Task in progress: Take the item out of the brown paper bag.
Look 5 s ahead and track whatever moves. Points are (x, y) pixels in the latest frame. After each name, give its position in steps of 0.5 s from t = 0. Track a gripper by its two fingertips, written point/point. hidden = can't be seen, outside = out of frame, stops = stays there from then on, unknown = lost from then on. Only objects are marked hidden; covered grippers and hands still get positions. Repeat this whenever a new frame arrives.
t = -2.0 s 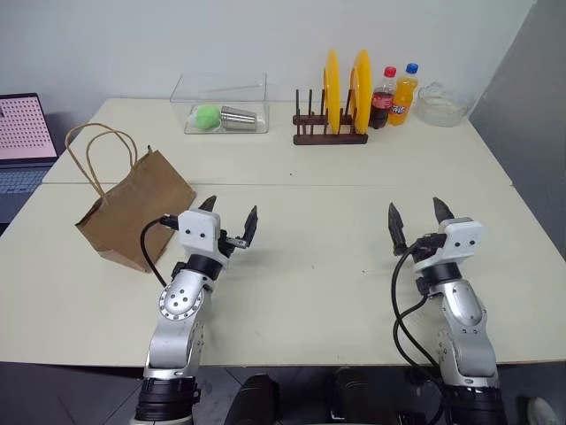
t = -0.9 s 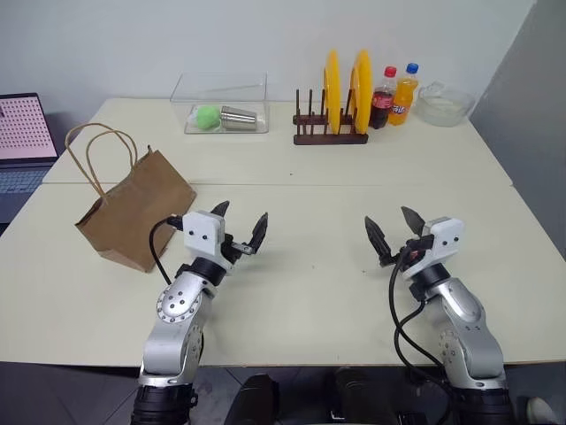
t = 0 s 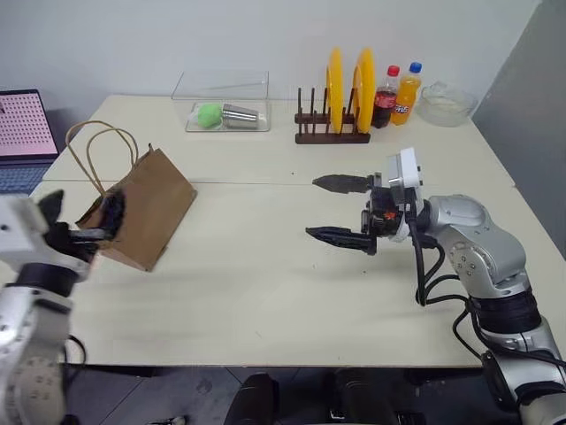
brown paper bag: (134, 207) (134, 207) (134, 207) (133, 205) (192, 165) (308, 174) (321, 186) stops
left gripper: (63, 189)/(120, 189) (54, 156)/(98, 158) (80, 135)/(111, 139) (108, 125)/(111, 127) (192, 86)/(195, 89) (313, 88)/(317, 91) (344, 114)/(348, 118) (339, 118)/(342, 120) (311, 115)/(320, 141) (262, 150)/(282, 177) (250, 201)/(277, 225)
right gripper: (305, 229)/(312, 182) (303, 247)/(302, 189) (304, 249)/(302, 190) (307, 238)/(309, 181) (335, 217)/(353, 171) (355, 239)/(384, 199) (372, 231)/(414, 202) (371, 228)/(414, 198) (361, 231)/(402, 201) (355, 191)/(384, 163) (368, 134)/(369, 130)

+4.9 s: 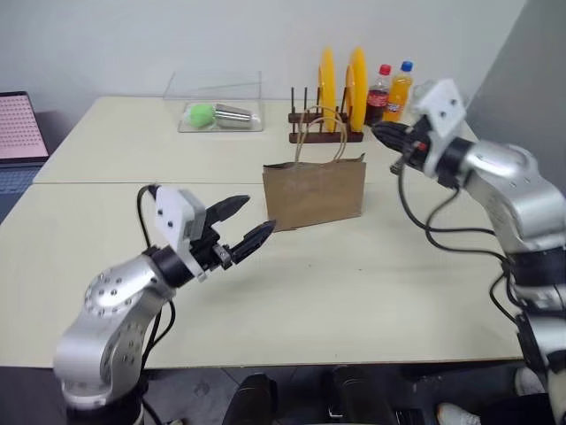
brown paper bag: (319, 189) (314, 191) (319, 201) (332, 241) (337, 248) stops
left gripper: (249, 197)/(276, 221) (255, 219)/(283, 241) (257, 242)/(283, 270) (254, 244)/(276, 284) (294, 253)/(300, 298) (340, 264)/(330, 311) (345, 264)/(335, 308) (357, 266)/(344, 311) (364, 274)/(351, 319) (374, 283)/(357, 327) (380, 278)/(364, 314)
right gripper: (372, 131)/(373, 127) (353, 147)/(354, 142) (354, 189)/(356, 185) (355, 222)/(353, 213) (373, 277)/(380, 251) (396, 333)/(413, 288) (397, 331)/(415, 288) (396, 332)/(415, 288) (395, 334)/(413, 290) (396, 338)/(414, 293) (394, 341)/(410, 295)

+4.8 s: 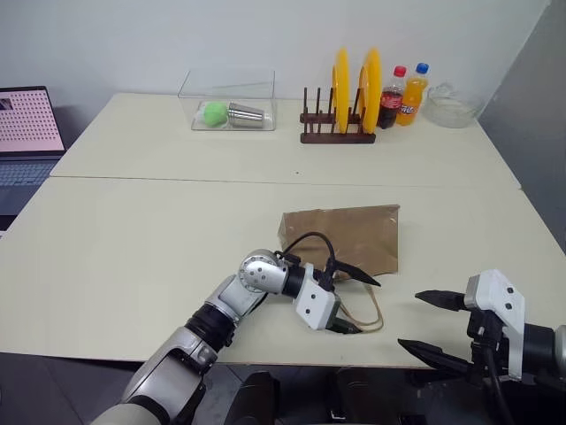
brown paper bag: (340, 248) (341, 242) (341, 235) (342, 233) (341, 226) (339, 215) (338, 210) (339, 214) (337, 218) (335, 218) (331, 209)
white jar with blue label: hidden hidden hidden hidden hidden (327, 225) (327, 223) (326, 225) (323, 225) (325, 226) (316, 210)
left gripper: (381, 286)/(363, 331) (377, 266)/(366, 289) (373, 246)/(370, 250) (369, 236)/(366, 240) (362, 190)/(360, 194) (357, 134)/(355, 138) (358, 136)/(356, 139) (363, 136)/(362, 139) (366, 134)/(364, 137) (362, 136)/(360, 139) (336, 134)/(334, 138)
right gripper: (397, 340)/(414, 295) (389, 342)/(405, 296) (379, 344)/(395, 296) (360, 328)/(369, 294) (354, 315)/(354, 310) (348, 312)/(352, 298) (349, 294)/(357, 262) (349, 266)/(357, 231) (328, 243)/(334, 210) (320, 245)/(321, 214) (318, 229)/(318, 197)

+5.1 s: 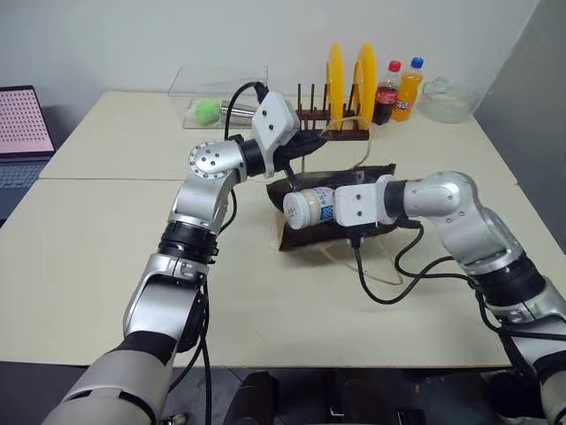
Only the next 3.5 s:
brown paper bag: (331, 206) (333, 208) (323, 205) (317, 204) (317, 204) (317, 203) (320, 201) (321, 200)
white jar with blue label: (313, 206) (339, 109) (388, 174) (418, 213) stops
left gripper: (330, 134)/(328, 137) (328, 133)/(326, 136) (323, 131)/(321, 135) (318, 131)/(317, 134) (315, 134)/(313, 138) (299, 138)/(303, 144) (236, 153)/(260, 166) (201, 185)/(238, 200)
right gripper: (318, 225)/(318, 193) (329, 144)/(356, 97) (385, 196)/(399, 162) (418, 226)/(427, 198) (422, 224)/(437, 189) (405, 219)/(428, 179) (381, 213)/(415, 179) (365, 218)/(406, 193)

